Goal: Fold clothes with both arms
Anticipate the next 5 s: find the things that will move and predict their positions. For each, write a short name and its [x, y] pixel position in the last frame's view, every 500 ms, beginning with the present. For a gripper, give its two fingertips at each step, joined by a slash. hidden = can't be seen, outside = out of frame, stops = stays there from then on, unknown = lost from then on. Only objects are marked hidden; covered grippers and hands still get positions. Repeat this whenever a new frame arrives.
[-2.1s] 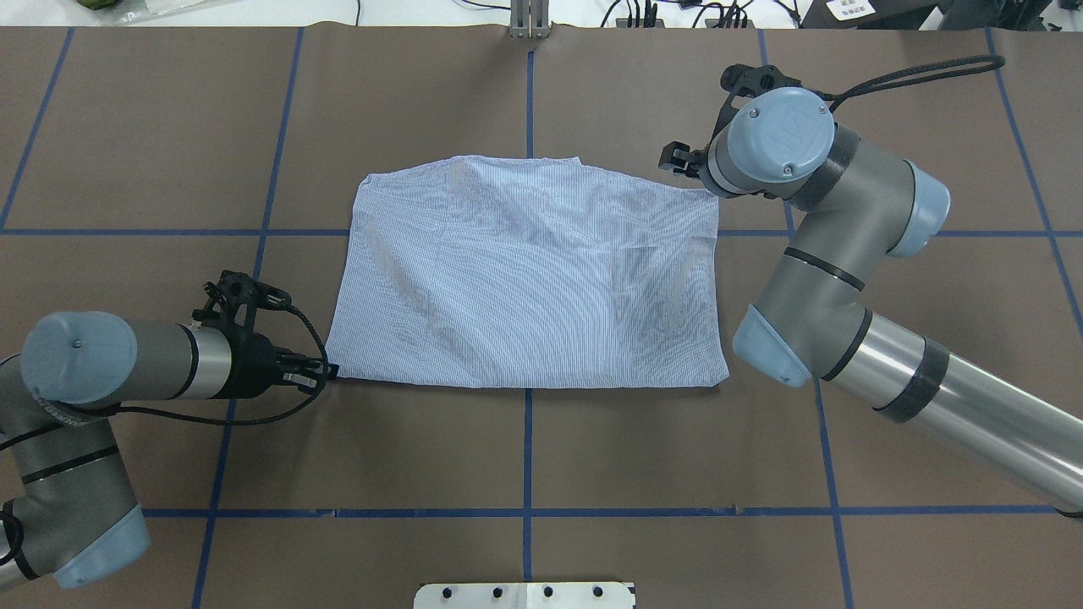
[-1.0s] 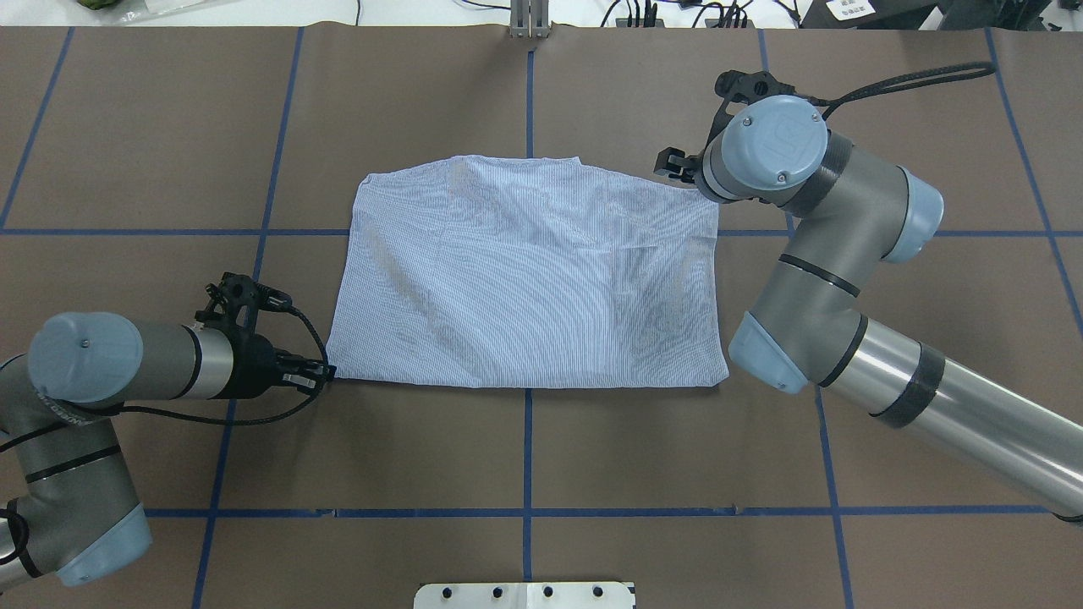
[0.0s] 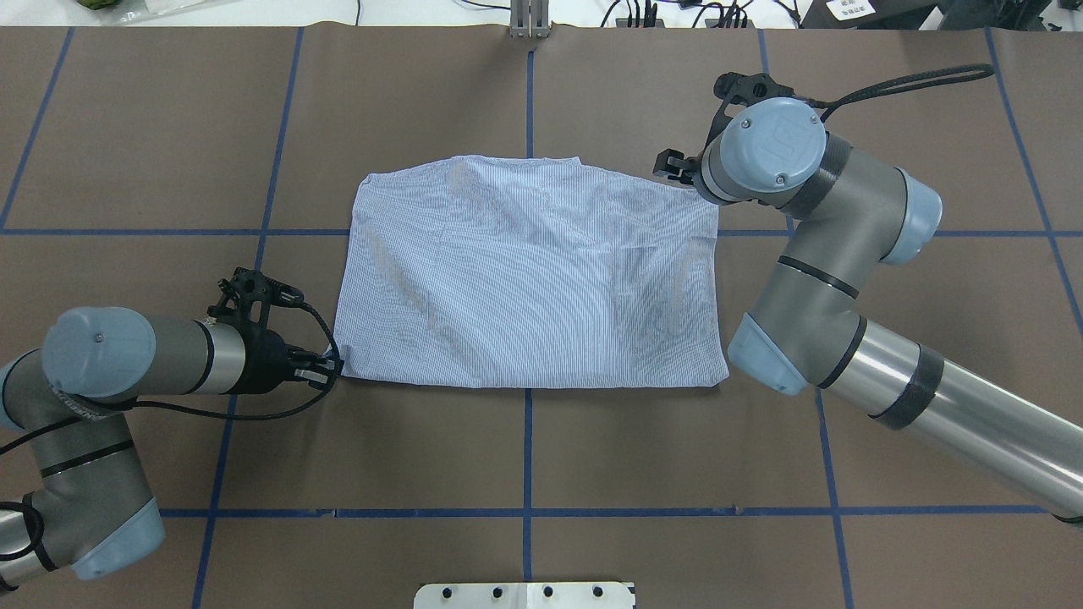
light blue striped shirt: [530, 276] [528, 276] [514, 281] [499, 286] [479, 269] [460, 232] [455, 223] stops
robot's left gripper: [338, 364]/[343, 367] [330, 365]/[330, 365] [300, 374]/[300, 374] [273, 326]/[273, 326] [283, 203]/[283, 203] [316, 95]/[316, 95] [314, 72]/[329, 79] [275, 85]/[326, 109] stops
robot's right gripper: [673, 178]/[733, 194] [673, 178]/[733, 194] [673, 178]/[733, 194] [671, 180]/[732, 196] [665, 184]/[725, 201] [636, 203]/[696, 222] [599, 237]/[659, 260] [572, 296]/[626, 330] [554, 324]/[603, 362] [550, 322]/[594, 357] [550, 322]/[581, 347]

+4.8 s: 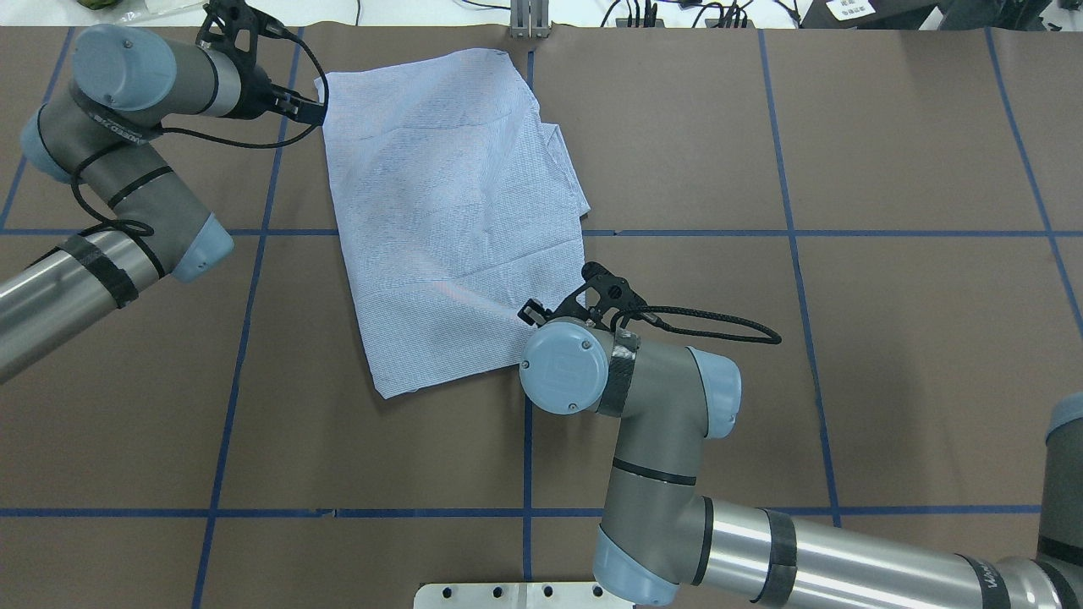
light blue striped shirt: [455, 223] [455, 223] [455, 223] [455, 223] [455, 223] [455, 223] [455, 223] [455, 223] [455, 223] [459, 226] [480, 246]
robot's left gripper: [273, 88]/[324, 112] [269, 92]/[320, 116] [269, 92]/[320, 117] [269, 96]/[320, 121] [276, 187]/[326, 201] [290, 313]/[342, 315] [346, 357]/[396, 349] [363, 373]/[404, 366] [370, 377]/[407, 372] [400, 382]/[401, 382] [427, 384]/[427, 384]
robot's right gripper: [550, 322]/[586, 351] [548, 322]/[573, 342] [552, 327]/[559, 333] [555, 329]/[557, 330] [554, 326]/[556, 327] [553, 323]/[555, 325] [549, 321]/[551, 323] [549, 319]/[550, 321] [549, 318]/[551, 320] [553, 316]/[554, 318] [596, 335]/[598, 337]

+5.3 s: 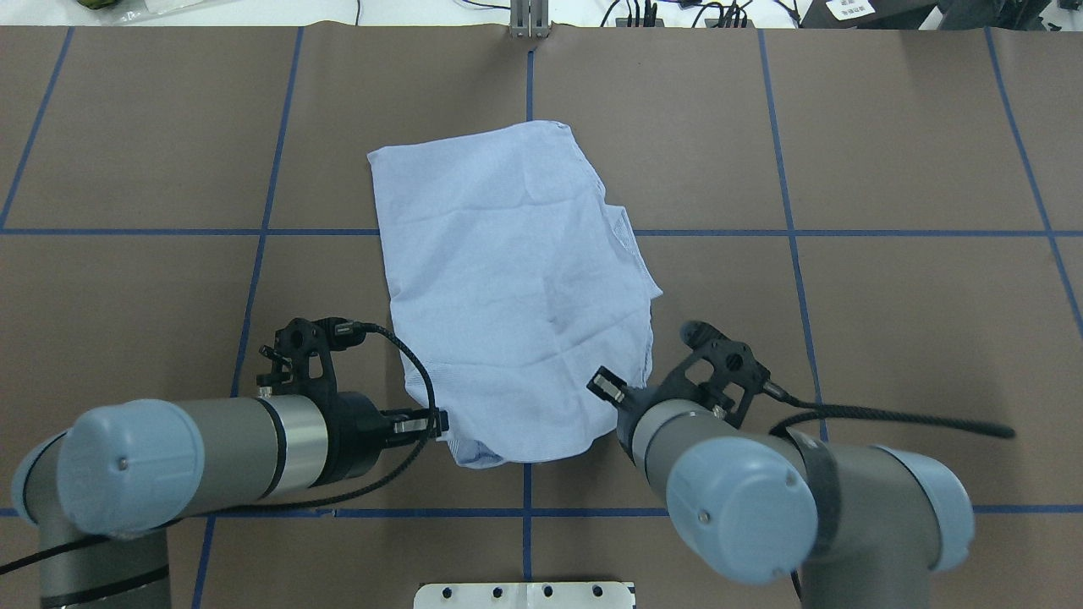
light blue striped shirt: [513, 294] [530, 392] [526, 386] [523, 359] [519, 341] [518, 335] [518, 329] [518, 323] stops
robot's left gripper: [445, 417]/[445, 417] [426, 513]/[427, 512] [402, 509]/[403, 509] [415, 401]/[416, 401] [407, 296]/[408, 296] [402, 266]/[402, 266] [389, 247]/[389, 246] [399, 238]/[400, 238] [377, 225]/[418, 228] [355, 230]/[416, 237] [353, 229]/[415, 237]
robot's right gripper: [620, 390]/[623, 392] [641, 489]/[644, 491] [647, 459]/[651, 461] [629, 383]/[632, 385] [610, 321]/[613, 323] [592, 286]/[594, 287] [581, 252]/[584, 254] [577, 235]/[579, 236] [547, 222]/[589, 243] [530, 259]/[587, 285] [537, 255]/[592, 278]

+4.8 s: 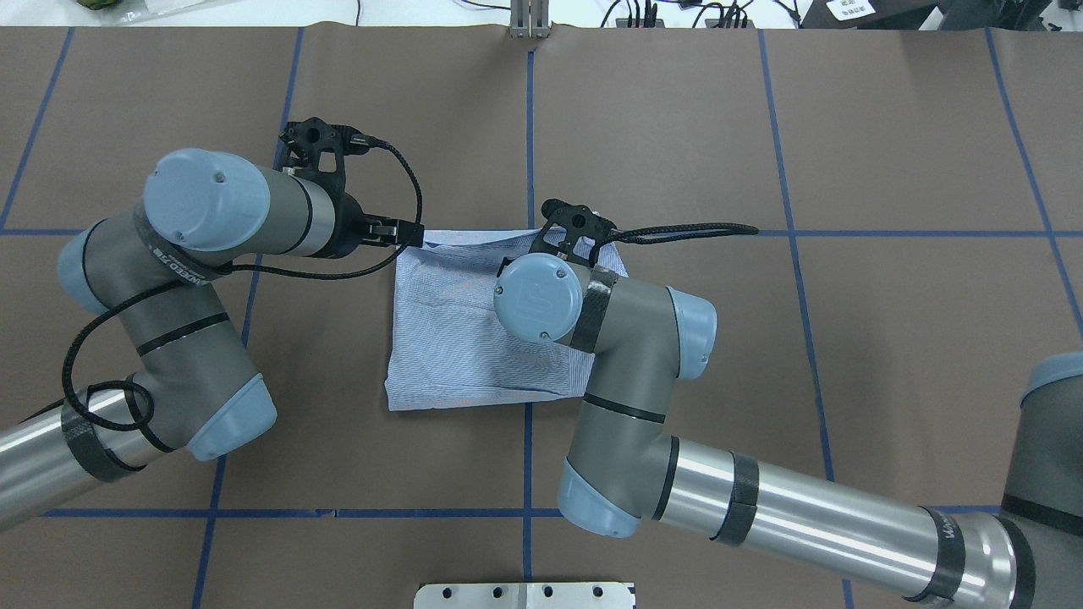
robot's left gripper: [355, 230]/[416, 237] [346, 232]/[408, 239] [351, 249]/[413, 254] [374, 271]/[433, 275] [372, 226]/[429, 229] [319, 134]/[376, 141] [254, 139]/[314, 156] [95, 140]/[164, 176] outside outside outside
robot's right gripper: [529, 273]/[585, 297] [550, 209]/[603, 233] [575, 139]/[629, 161] [582, 153]/[640, 174] [588, 158]/[647, 177] [589, 159]/[650, 179] [650, 154]/[717, 167] [791, 134]/[861, 132] [1018, 168]/outside outside outside

